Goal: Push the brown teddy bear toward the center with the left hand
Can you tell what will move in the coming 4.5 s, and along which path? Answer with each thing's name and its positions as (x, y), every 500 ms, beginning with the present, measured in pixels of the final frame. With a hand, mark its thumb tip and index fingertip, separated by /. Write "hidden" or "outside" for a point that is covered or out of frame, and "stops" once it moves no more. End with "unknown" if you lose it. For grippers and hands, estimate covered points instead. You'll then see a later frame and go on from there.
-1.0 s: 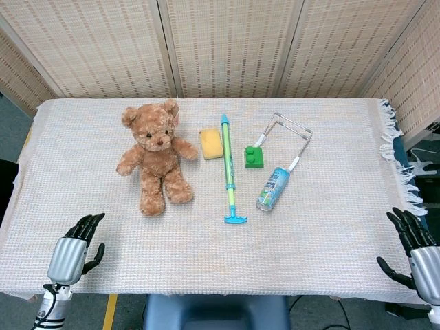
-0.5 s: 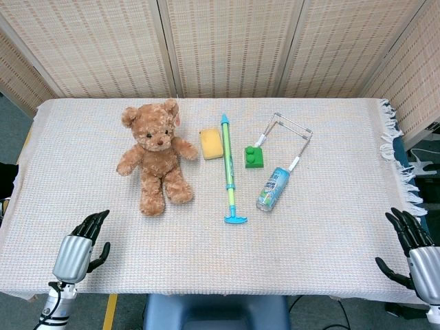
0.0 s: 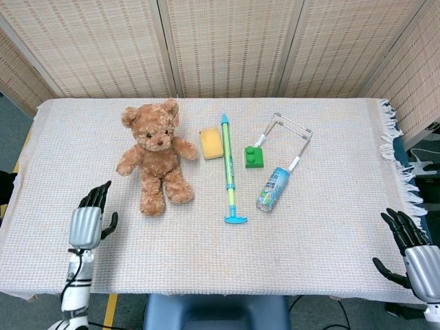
brown teddy bear: (157, 156) (157, 156) (159, 156) (162, 156) (163, 156) (162, 157) (165, 157) (166, 157) (165, 158) (169, 157)
left robot hand: (115, 212)/(111, 181) (131, 186)/(123, 156) (135, 179)/(126, 151) (137, 174)/(130, 150) (138, 173)/(134, 151) (142, 177)/(138, 159) (145, 178)/(142, 160) (147, 179)/(144, 161) (147, 184)/(143, 161) (147, 184)/(142, 155)

